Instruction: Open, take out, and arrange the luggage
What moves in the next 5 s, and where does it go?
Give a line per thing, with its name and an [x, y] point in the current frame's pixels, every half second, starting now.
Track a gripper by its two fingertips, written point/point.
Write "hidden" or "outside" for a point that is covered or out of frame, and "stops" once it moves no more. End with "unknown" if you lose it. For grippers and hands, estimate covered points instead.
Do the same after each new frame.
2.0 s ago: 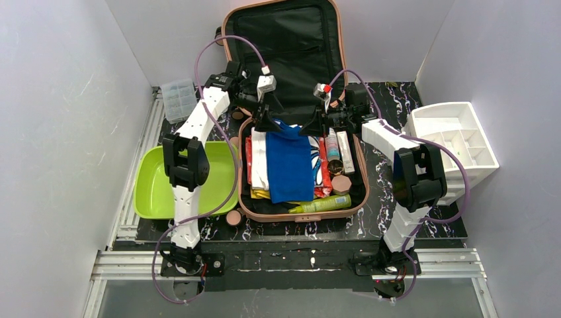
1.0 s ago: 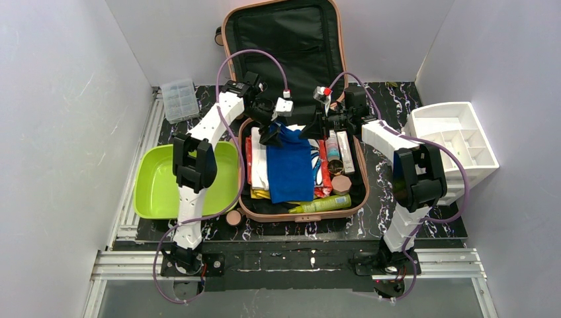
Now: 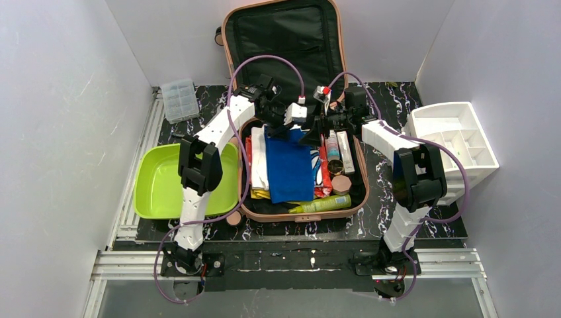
blue folded cloth: [289, 165] [284, 152] [271, 153] [258, 155] [243, 159] [227, 163] [218, 165] [207, 179] [203, 179] [200, 180] [197, 180]
robot's left gripper: [289, 138]/[289, 140] [280, 118]/[281, 119] [247, 120]/[248, 121] [221, 141]/[223, 141] [201, 156]/[203, 157] [191, 162]/[193, 162] [183, 164]/[185, 165] [175, 169]/[177, 170] [169, 170]/[171, 171] [167, 171]/[169, 171] [157, 171]/[175, 174]
robot's right gripper: [298, 141]/[301, 127] [311, 124]/[320, 110] [316, 134]/[327, 120] [317, 136]/[329, 121] stops

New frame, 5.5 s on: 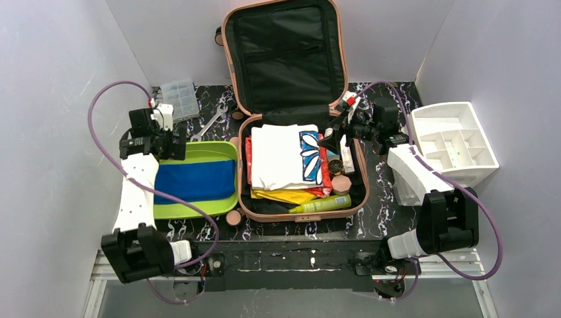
white shirt with blue flower print: [287, 157] [287, 157] [287, 157] [287, 157] [287, 157] [287, 157] [285, 154] [275, 151] [259, 154] [252, 156] [252, 156]
robot's left gripper: [152, 151]/[181, 154] [217, 132]/[238, 142] [246, 147]/[266, 150] [247, 154]/[269, 158] [254, 155]/[268, 158] [258, 156]/[263, 157] [263, 149]/[264, 150] [254, 143]/[256, 143] [227, 146]/[228, 146] [211, 159]/[228, 158] [218, 160]/[229, 153]
robot's right gripper: [317, 141]/[328, 124] [318, 153]/[327, 136] [320, 153]/[328, 135] [320, 155]/[328, 137] stops

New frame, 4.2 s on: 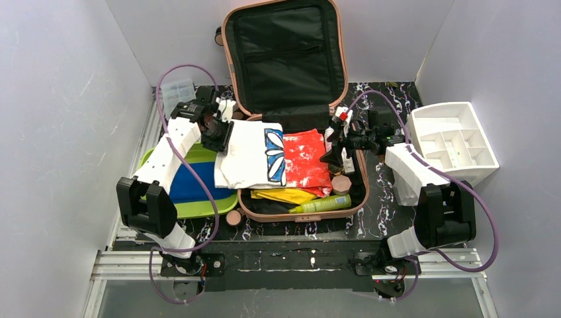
white shirt with blue flower print: [252, 156] [252, 156] [252, 156] [252, 156] [235, 141] [208, 133] [188, 145] [180, 178] [186, 202] [190, 209] [190, 200]
robot's left gripper: [220, 151]/[226, 153] [209, 157]/[226, 154] [221, 161]/[230, 153] [233, 157]/[236, 153] [226, 134]/[227, 133] [198, 128]/[200, 129] [181, 131]/[183, 133] [161, 171]/[162, 174] [177, 200]/[177, 202] [177, 199]/[177, 202] [179, 177]/[178, 179]

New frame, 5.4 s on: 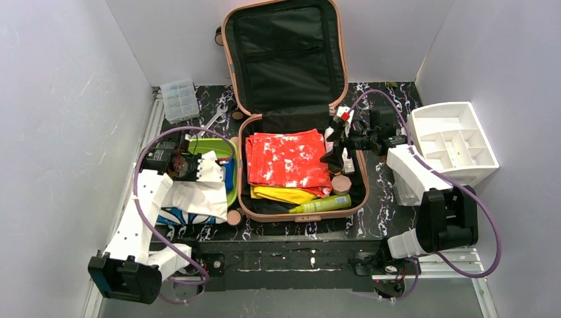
white shirt with blue flower print: [190, 192] [190, 185] [190, 178] stops
robot's left gripper: [179, 168]/[179, 171] [184, 161]/[184, 163] [186, 157]/[187, 160] [182, 137]/[188, 161] [168, 129]/[183, 151] [165, 160]/[183, 175] [178, 177]/[192, 181] [173, 174]/[189, 179] [176, 181]/[191, 185] [184, 181]/[197, 182] [192, 166]/[204, 165]

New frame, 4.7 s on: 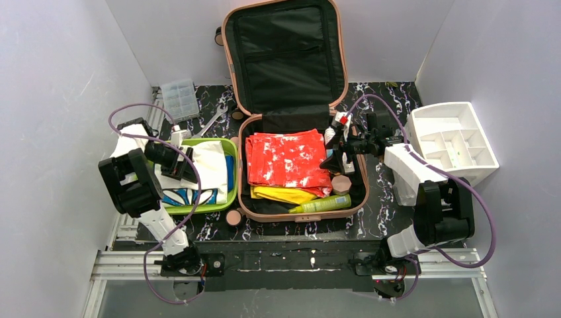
robot's left gripper: [185, 180]/[198, 181] [193, 165]/[205, 163] [215, 158]/[228, 158] [208, 150]/[223, 154] [164, 156]/[184, 162] [174, 155]/[182, 159] [199, 164]/[200, 165] [189, 162]/[189, 162] [183, 154]/[184, 155] [211, 146]/[211, 147] [217, 160]/[217, 160]

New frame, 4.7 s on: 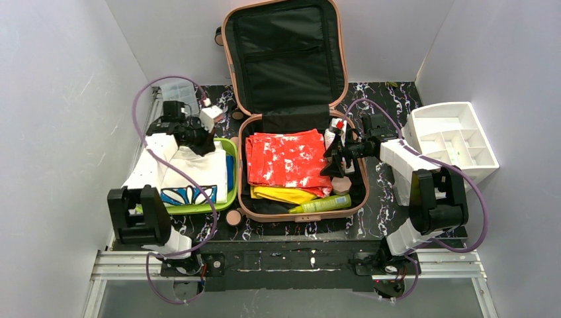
robot's left gripper: [214, 149]/[215, 149] [216, 158]/[217, 159] [214, 121]/[230, 134] [240, 142]/[256, 153] [243, 147]/[261, 155] [249, 148]/[266, 157] [263, 153]/[277, 165] [265, 148]/[279, 162] [266, 148]/[280, 162] [270, 149]/[283, 163] [272, 162]/[284, 175]
robot's right gripper: [320, 172]/[323, 155] [320, 172]/[323, 155] [316, 156]/[323, 138] [311, 140]/[325, 131] [307, 152]/[319, 140] [313, 159]/[325, 145] [318, 169]/[331, 158] [317, 178]/[329, 168] [320, 186]/[332, 177] [316, 185]/[324, 179] [318, 174]/[318, 174]

